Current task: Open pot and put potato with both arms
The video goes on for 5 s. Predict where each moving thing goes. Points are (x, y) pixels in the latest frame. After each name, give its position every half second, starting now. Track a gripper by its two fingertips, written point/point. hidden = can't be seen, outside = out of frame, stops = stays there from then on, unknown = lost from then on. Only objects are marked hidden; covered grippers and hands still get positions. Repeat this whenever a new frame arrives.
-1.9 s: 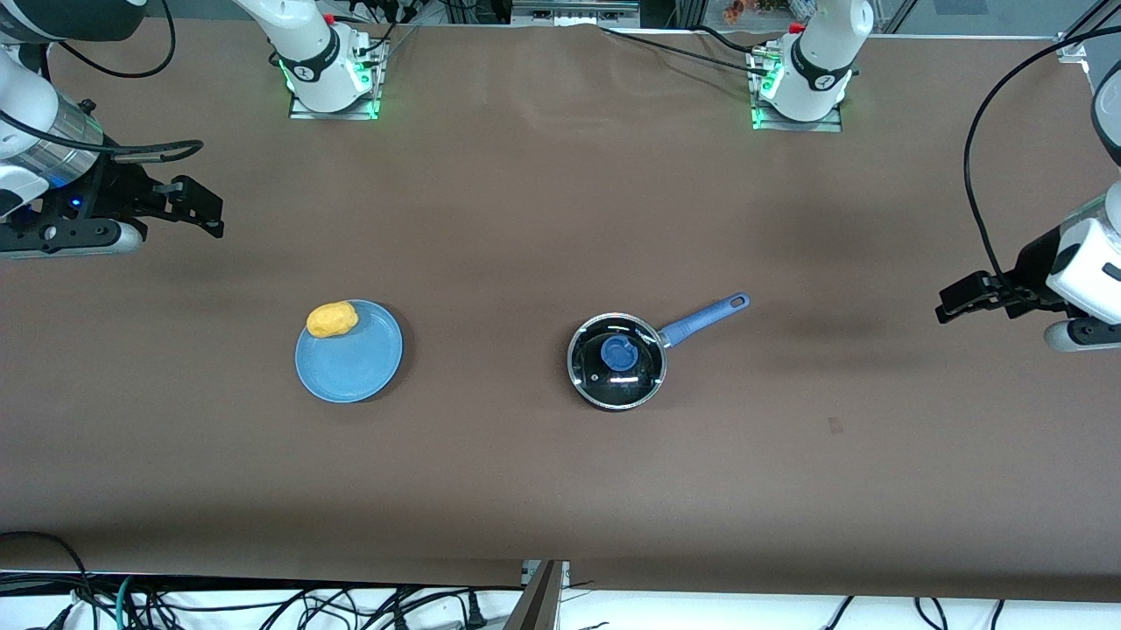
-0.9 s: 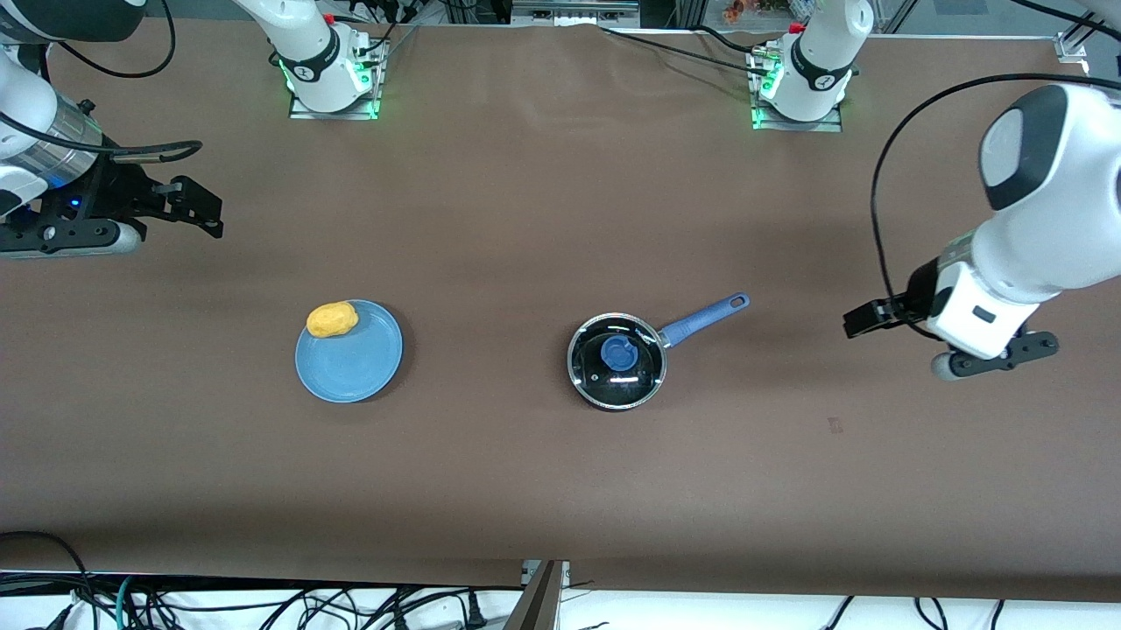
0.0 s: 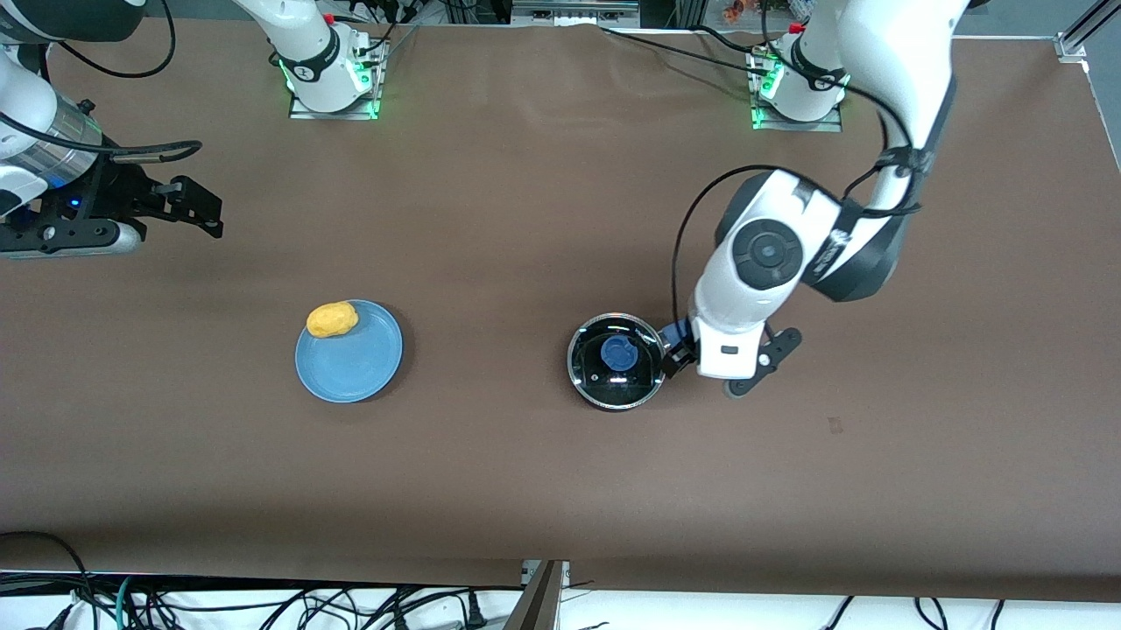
glass lid with blue knob: (617, 360) (617, 360) (617, 360) (617, 360) (635, 363) (659, 367) (683, 370) (751, 372) (832, 374) (913, 376) (873, 366)
robot's left gripper: (673, 367)/(712, 333) (646, 395)/(675, 354) (607, 375)/(635, 335) (604, 372)/(631, 333) (608, 368)/(626, 342) (614, 366)/(627, 347) (660, 377)/(676, 359) (766, 374)/(788, 359) (900, 354)/(926, 345) (911, 376)/(935, 370) (858, 367)/(879, 362)
robot's right gripper: (147, 235)/(216, 232) (142, 236)/(211, 233) (142, 236)/(212, 233) (143, 236)/(212, 233) (143, 236)/(212, 233) (143, 236)/(212, 233) (143, 236)/(212, 233) (143, 236)/(212, 233) (143, 236)/(213, 233) (174, 259)/(239, 255) (210, 284)/(268, 281)

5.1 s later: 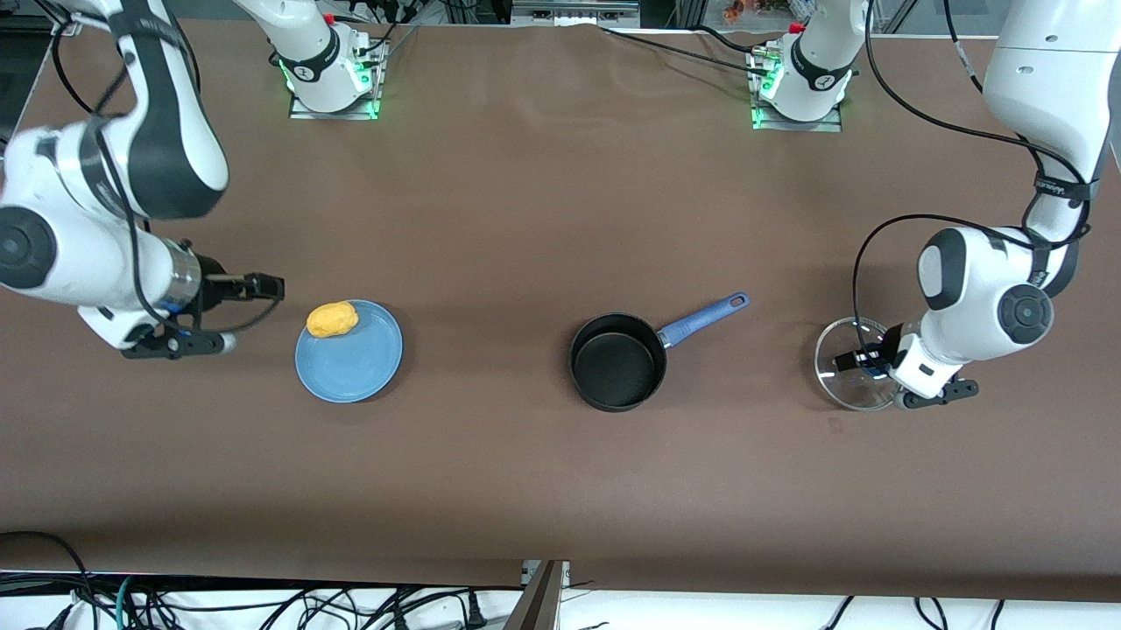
yellow potato: (331, 319) (331, 319) (331, 318) (333, 317) (338, 315) (350, 314) (414, 306) (530, 294) (607, 307) (619, 341) (622, 358)
robot's left gripper: (850, 363)/(870, 359) (840, 357)/(868, 353) (839, 362)/(883, 355) (872, 354)/(923, 347) (907, 321)/(964, 311) (942, 318)/(1003, 307) (951, 322)/(1014, 311) stops
robot's right gripper: (223, 299)/(279, 296) (259, 313)/(309, 328) (296, 320)/(338, 341) (310, 312)/(350, 334) (318, 307)/(352, 327) (324, 312)/(350, 329) (381, 296)/(406, 318) (510, 269)/(531, 297) (596, 295)/(609, 326) (611, 318)/(621, 348) (601, 322)/(614, 366)

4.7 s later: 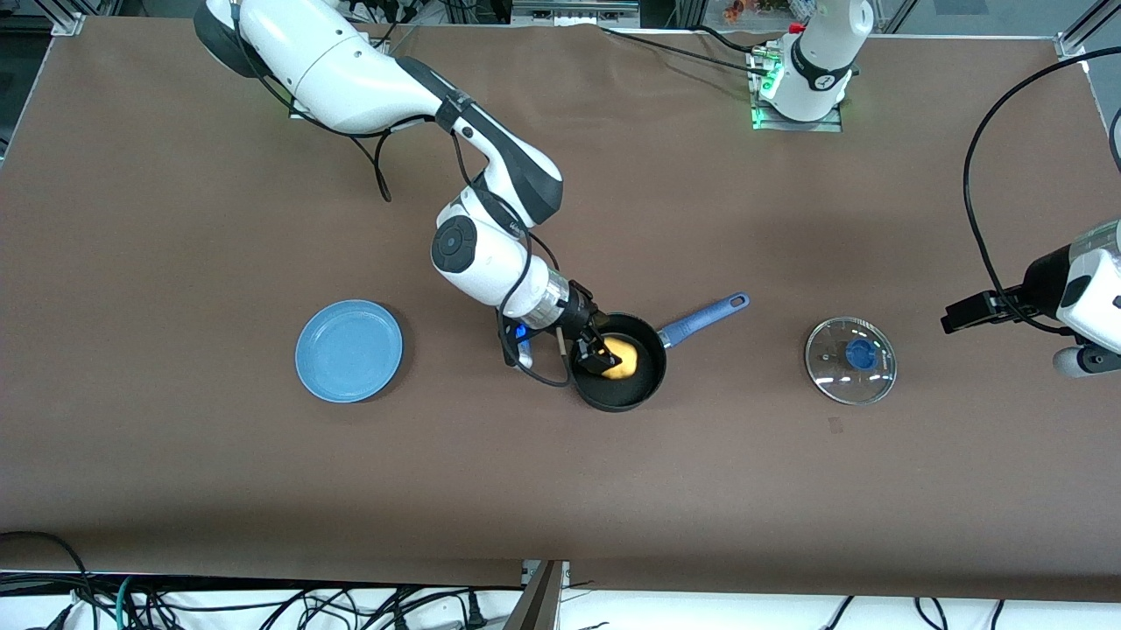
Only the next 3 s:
robot's right gripper: (604, 323)/(616, 361) (588, 327)/(601, 372) (478, 332)/(509, 371) (337, 310)/(381, 335) (231, 267)/(286, 278) (173, 219)/(235, 224) (168, 212)/(232, 214)

